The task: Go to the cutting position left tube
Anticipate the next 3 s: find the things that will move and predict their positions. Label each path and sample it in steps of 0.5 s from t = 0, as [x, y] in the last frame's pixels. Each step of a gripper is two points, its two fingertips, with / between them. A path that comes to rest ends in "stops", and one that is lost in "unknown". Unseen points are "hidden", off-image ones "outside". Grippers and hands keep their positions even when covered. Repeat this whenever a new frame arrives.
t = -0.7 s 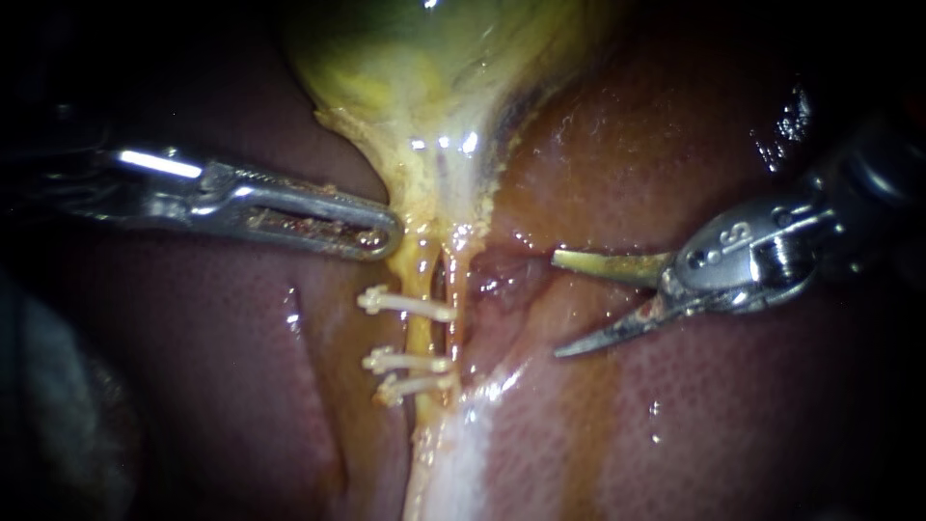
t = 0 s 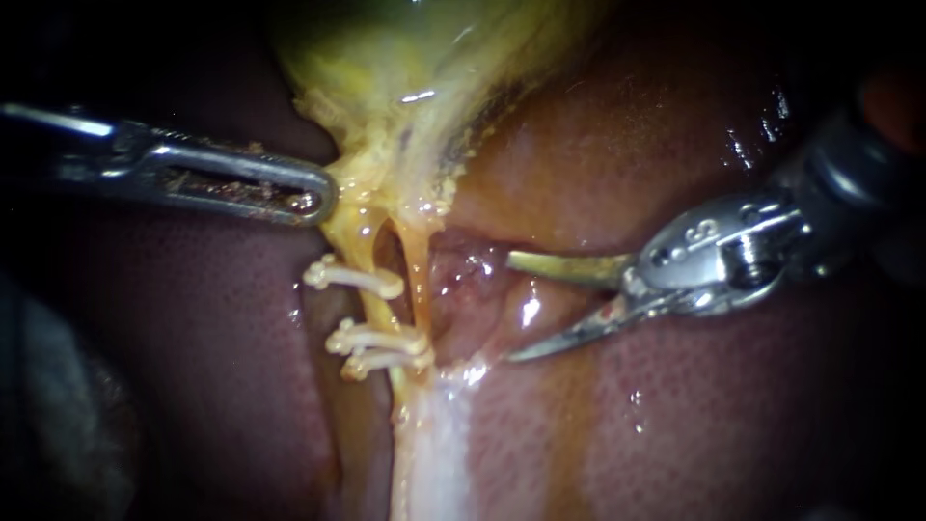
yellowish duct with white clips: [382, 314] [386, 317] [385, 317] [383, 317] [379, 318] [361, 315] [344, 313]
right gripper: [508, 259]/[506, 359] [420, 288]/[405, 381] [388, 281]/[368, 369] [380, 290]/[360, 371] [339, 299]/[317, 376] [298, 293]/[277, 366] [256, 288]/[236, 356]

